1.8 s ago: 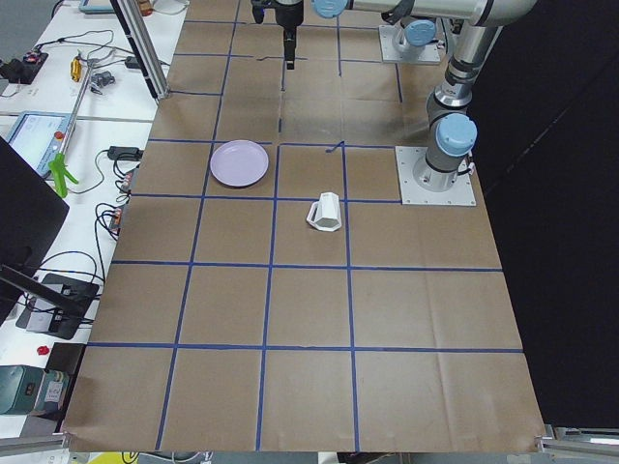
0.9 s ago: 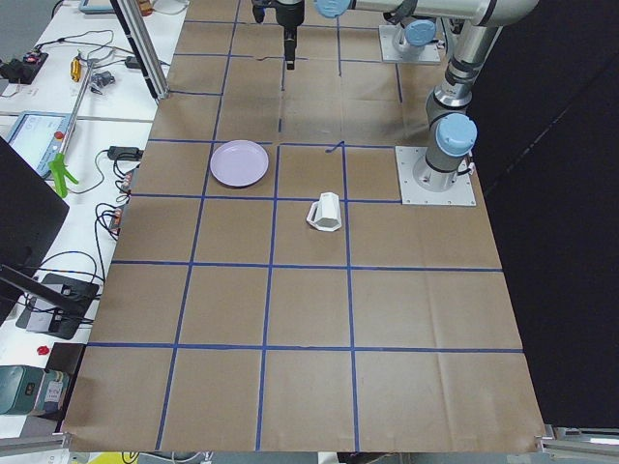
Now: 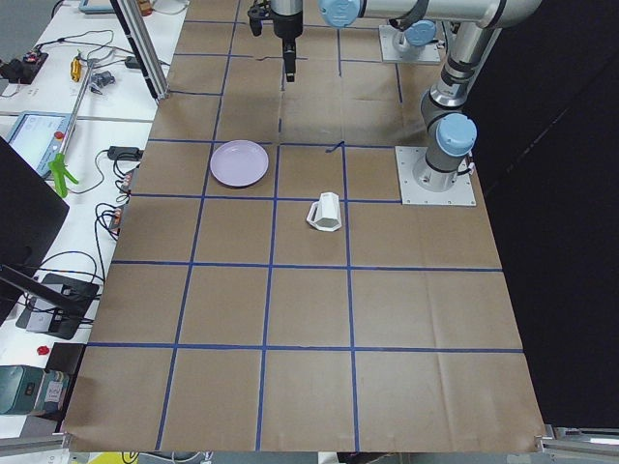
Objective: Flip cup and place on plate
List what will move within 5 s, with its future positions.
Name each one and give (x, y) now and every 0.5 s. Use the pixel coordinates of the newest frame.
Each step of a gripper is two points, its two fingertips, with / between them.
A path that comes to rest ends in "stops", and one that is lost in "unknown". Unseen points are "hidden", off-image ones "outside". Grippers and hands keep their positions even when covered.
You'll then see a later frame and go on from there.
black two-finger gripper: (290, 81)/(290, 72) (301, 121)/(301, 113) (310, 160)/(310, 151) (313, 194)/(313, 184) (317, 228)/(317, 216) (320, 230)/(320, 219) (324, 224)/(325, 213) (326, 221)/(327, 211) (326, 218)/(327, 208) (326, 215)/(327, 205) (325, 212)/(325, 204)

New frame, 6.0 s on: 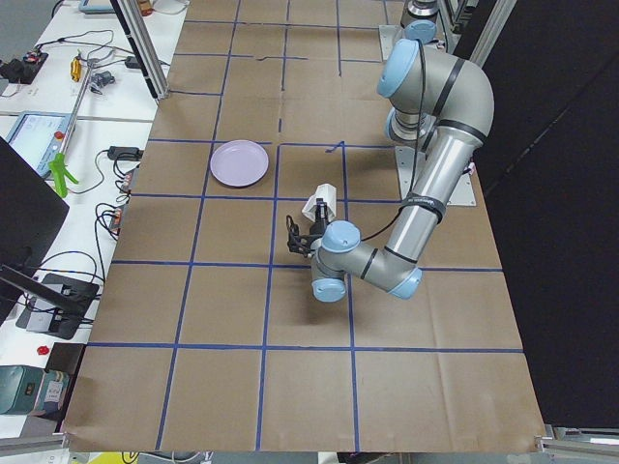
white faceted mug: (321, 203) (302, 181) (281, 161) (251, 149) (242, 148) (237, 149) (231, 150) stops
black two-finger gripper: (321, 207)/(322, 202) (302, 179)/(303, 175) (280, 154)/(281, 151) (250, 137)/(251, 134) (241, 135)/(243, 132) (237, 137)/(239, 134) (233, 138)/(234, 135) (232, 140)/(234, 136) (233, 138)/(237, 133) (238, 127)/(242, 120) (249, 113)/(253, 105)

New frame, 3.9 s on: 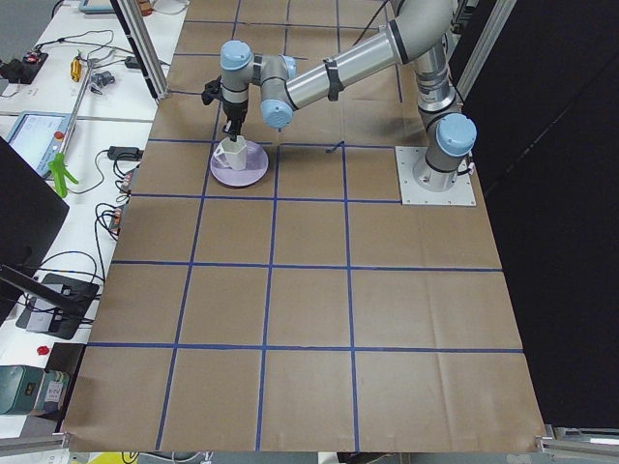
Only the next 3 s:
black two-finger gripper: (232, 141)/(235, 136) (237, 130)/(241, 124) (245, 117)/(249, 110) (261, 100)/(264, 92) (278, 82)/(280, 74) (283, 74)/(285, 67) (285, 70)/(286, 62)

